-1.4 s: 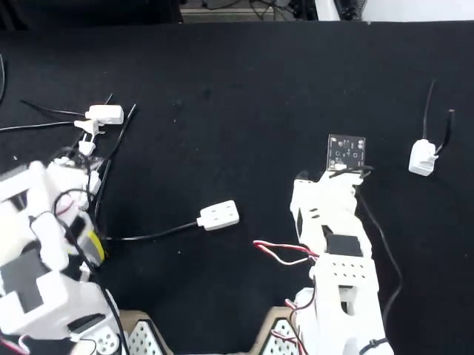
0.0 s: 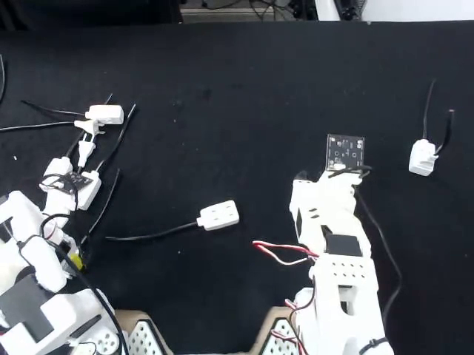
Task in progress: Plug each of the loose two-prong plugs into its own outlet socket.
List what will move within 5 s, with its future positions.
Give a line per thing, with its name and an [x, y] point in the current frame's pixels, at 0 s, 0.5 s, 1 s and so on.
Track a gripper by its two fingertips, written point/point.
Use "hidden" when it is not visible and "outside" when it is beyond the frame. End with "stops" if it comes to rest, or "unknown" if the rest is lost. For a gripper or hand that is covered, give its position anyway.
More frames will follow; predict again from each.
left gripper: [78, 268]/[68, 266] [119, 254]/[109, 249] [159, 239]/[150, 232] [200, 224]/[191, 216] [188, 221]/[174, 215] [176, 218]/[156, 213] [164, 214]/[139, 212] [164, 212]/[135, 210] [156, 209]/[126, 208] [153, 208]/[122, 208] [151, 207]/[120, 207]
right gripper: [304, 173]/[320, 174] [304, 173]/[320, 174] [304, 173]/[320, 174] [304, 173]/[320, 174] [295, 177]/[313, 176] [287, 181]/[305, 178] [278, 185]/[298, 180] [257, 238]/[266, 216] [256, 246]/[257, 213] [252, 246]/[249, 214] [246, 247]/[241, 219]

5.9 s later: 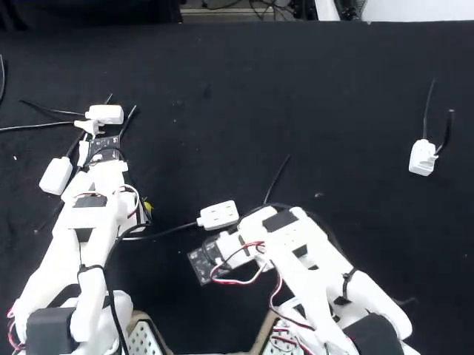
right gripper: [250, 252]/[236, 227] [244, 252]/[244, 229] [243, 255]/[249, 244] [244, 262]/[249, 250] [246, 259]/[252, 247] [244, 254]/[250, 243] [242, 251]/[249, 241] [243, 250]/[249, 240] [241, 252]/[247, 241] [240, 259]/[245, 248] [241, 263]/[246, 252]

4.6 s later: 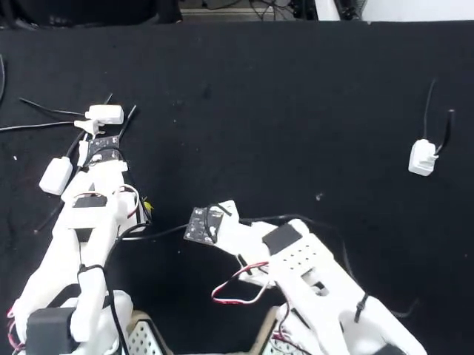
left gripper: [150, 207]/[120, 207] [150, 207]/[120, 207] [150, 207]/[120, 207] [150, 207]/[120, 207] [149, 207]/[118, 206] [149, 205]/[119, 204] [161, 205]/[132, 202] [161, 207]/[131, 200] [166, 205]/[136, 199] [170, 202]/[141, 199] [168, 198]/[138, 197]
right gripper: [240, 261]/[245, 250] [241, 263]/[247, 252] [241, 267]/[246, 256] [237, 261]/[243, 251] [217, 243]/[224, 233] [182, 235]/[188, 225] [176, 232]/[182, 222] [172, 236]/[178, 226] stops

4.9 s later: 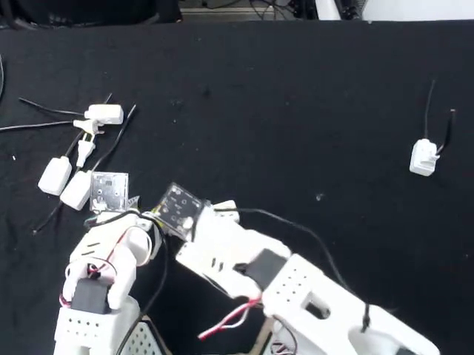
white two-prong plug with black cord: hidden [180, 230] [182, 228] [183, 227] [183, 227] [186, 224] [213, 203] hidden hidden hidden [233, 200]
right gripper: [171, 237]/[179, 227] [172, 233]/[180, 223] [172, 231]/[181, 220] [173, 230]/[182, 220] [173, 230]/[182, 220] [176, 227]/[186, 217] [205, 206]/[216, 197] [220, 194]/[232, 187] [223, 194]/[234, 188] [224, 198]/[236, 192] [226, 201]/[238, 196]

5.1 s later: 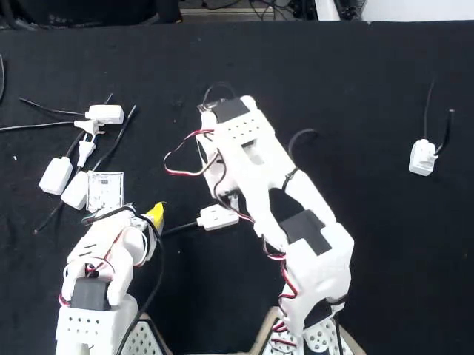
white two-prong plug with black cord: [233, 200] [232, 201] [232, 201] [232, 202] [233, 204] [233, 206] [231, 211] [226, 213] hidden hidden hidden
white outlet socket with black cord: [218, 215] [218, 216] [218, 216] [219, 217] [219, 217] [220, 218] [218, 221] [217, 222] [216, 224] [221, 230] [242, 219]
left gripper: [162, 202]/[132, 203] [162, 202]/[132, 203] [162, 202]/[132, 203] [162, 202]/[132, 203] [162, 202]/[132, 203] [162, 202]/[132, 203] [162, 202]/[132, 203] [155, 200]/[125, 203] [123, 193]/[95, 203] [104, 189]/[77, 203] [103, 189]/[76, 203]
right gripper: [227, 202]/[238, 197] [226, 202]/[238, 197] [226, 203]/[238, 197] [226, 203]/[238, 198] [226, 205]/[238, 200] [226, 207]/[238, 201] [224, 211]/[236, 205] [219, 215]/[230, 207] [217, 222]/[223, 210] [221, 231]/[224, 218] [240, 220]/[244, 209]

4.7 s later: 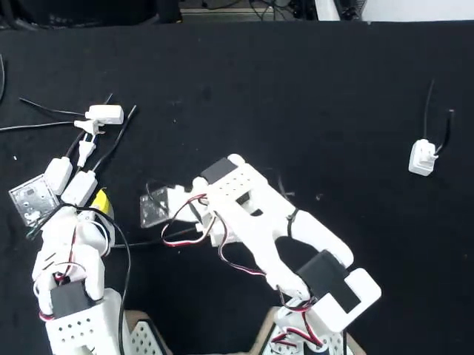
white outlet socket with black cord: [225, 233] [253, 210] [280, 187] [347, 162] [369, 152] [380, 150] [393, 150] [392, 156] [393, 156] [393, 156] hidden
right gripper: [224, 234]/[226, 221] [250, 210]/[257, 200] [276, 186]/[288, 179] [347, 158]/[360, 159] [369, 147]/[382, 150] [380, 145]/[393, 149] [394, 146]/[406, 149] [391, 152]/[405, 156] [389, 136]/[411, 141] [381, 98]/[405, 104] [327, 106]/[356, 108]

